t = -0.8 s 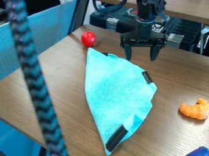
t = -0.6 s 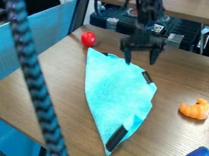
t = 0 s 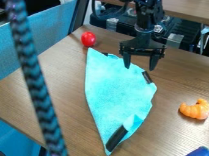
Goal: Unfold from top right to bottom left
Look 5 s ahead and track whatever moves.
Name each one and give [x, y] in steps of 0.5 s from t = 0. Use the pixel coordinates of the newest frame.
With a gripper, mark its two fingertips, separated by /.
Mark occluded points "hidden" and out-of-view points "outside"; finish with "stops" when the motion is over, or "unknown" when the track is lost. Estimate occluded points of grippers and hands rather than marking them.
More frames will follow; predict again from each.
black robot gripper: [127, 68]/[151, 70] [137, 69]/[160, 71] [138, 68]/[161, 70] [141, 72]/[163, 74] [142, 76]/[164, 79] [142, 77]/[163, 79] [141, 77]/[162, 80] [140, 78]/[161, 81] [145, 82]/[152, 83] [146, 83]/[151, 83] [141, 73]/[145, 73]

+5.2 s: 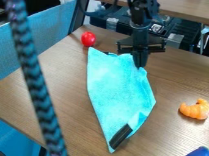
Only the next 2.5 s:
turquoise cloth with black tape: [118, 94] [118, 95] [111, 96] [97, 98] [88, 95] [84, 95]
black robot gripper: [138, 68]/[142, 68] [109, 80]/[114, 80] [78, 81]/[83, 81] [52, 79]/[57, 80] [31, 74]/[36, 75] [26, 76]/[30, 76]

